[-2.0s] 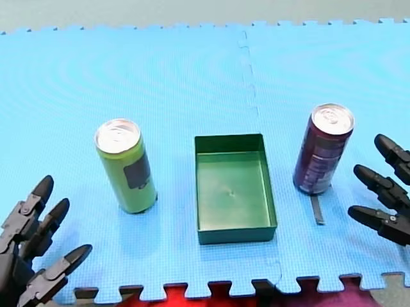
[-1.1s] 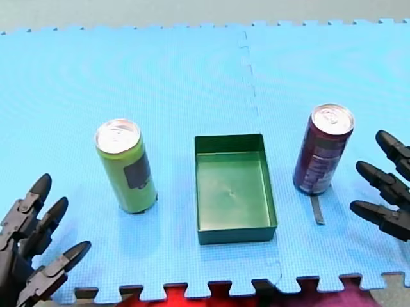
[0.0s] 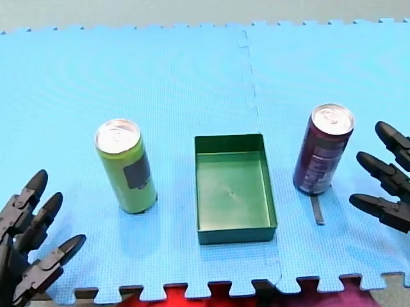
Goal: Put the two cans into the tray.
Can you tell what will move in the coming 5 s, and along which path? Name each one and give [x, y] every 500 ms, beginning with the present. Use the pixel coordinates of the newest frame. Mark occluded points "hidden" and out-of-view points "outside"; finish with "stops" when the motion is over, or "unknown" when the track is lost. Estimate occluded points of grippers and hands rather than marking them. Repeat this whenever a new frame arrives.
robot's right hand: [360, 177] [348, 173] [341, 173] [335, 172] [332, 165] [328, 163] [324, 160] [321, 156] [320, 153] [319, 151] [317, 149]

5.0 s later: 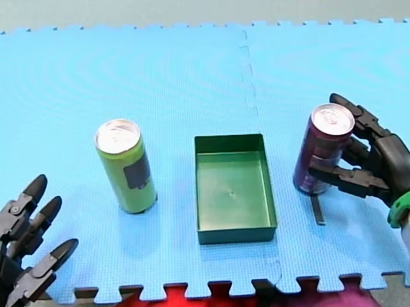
purple can: [323, 149] [323, 149] [323, 149] [323, 149] [323, 149] [316, 151] [322, 150] [327, 147] [324, 125] [328, 110] [326, 100]
robot's left hand: [60, 219] [59, 220] [59, 220] [58, 221] [54, 220] [53, 218] stops
robot's right hand: [316, 149] [316, 148] [315, 147] [314, 148] [312, 149] [297, 157] [299, 158] [303, 153] [298, 127] [301, 115] [299, 103]

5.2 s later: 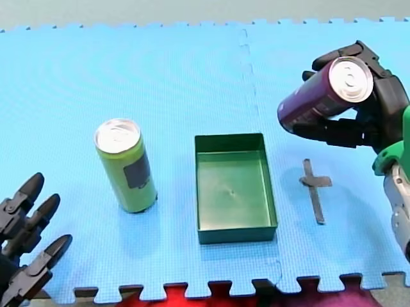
purple can: [325, 96] [309, 98] [292, 102] [279, 107] [264, 112] [260, 118] [258, 117] [259, 112] [261, 112] [261, 112] [258, 109]
robot's left hand: [54, 216] [57, 215] [58, 215] [58, 213] [58, 212] [60, 213] [61, 214] [62, 216] stops
robot's right hand: [295, 100] [278, 105] [262, 110] [243, 110] [237, 121] [235, 131] [233, 127] [237, 126] [243, 126] [243, 126] [234, 122]

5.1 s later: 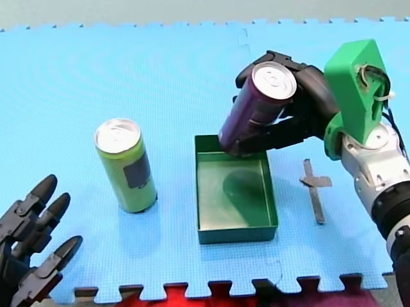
purple can: [257, 109] [258, 108] [265, 111] [266, 113] [259, 119] [257, 126] [257, 136] [256, 141] [253, 144] stops
robot's left hand: [64, 217] [66, 217] [68, 217] [70, 217] [72, 216] [76, 218] [79, 223] stops
robot's right hand: [234, 122] [235, 122] [247, 128] [245, 129] [237, 134] [237, 142] [240, 153] [239, 155] [235, 157] stops

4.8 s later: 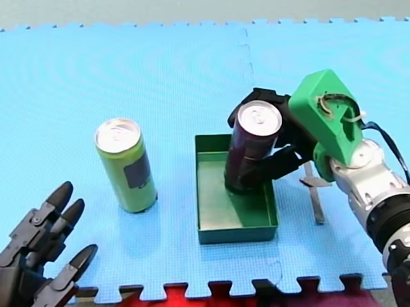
purple can: [252, 146] [253, 146] [253, 147] [253, 148] [252, 150] [249, 152] [242, 153] stops
robot's right hand: [234, 159] [237, 159] [238, 161] [237, 162] [235, 165] [232, 164] [232, 166] [232, 163] [238, 160] [252, 155] [258, 152]

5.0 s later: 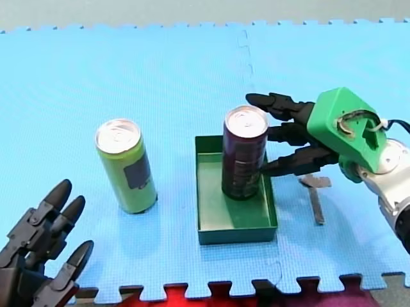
robot's left hand: [75, 223] [73, 223] [71, 224] [68, 226] [67, 204] [73, 199] [66, 188] [77, 197] [87, 209] [82, 193] [87, 190]
robot's right hand: [259, 152] [276, 149] [294, 147] [310, 144] [308, 161] [304, 180] [304, 187] [304, 190] stops

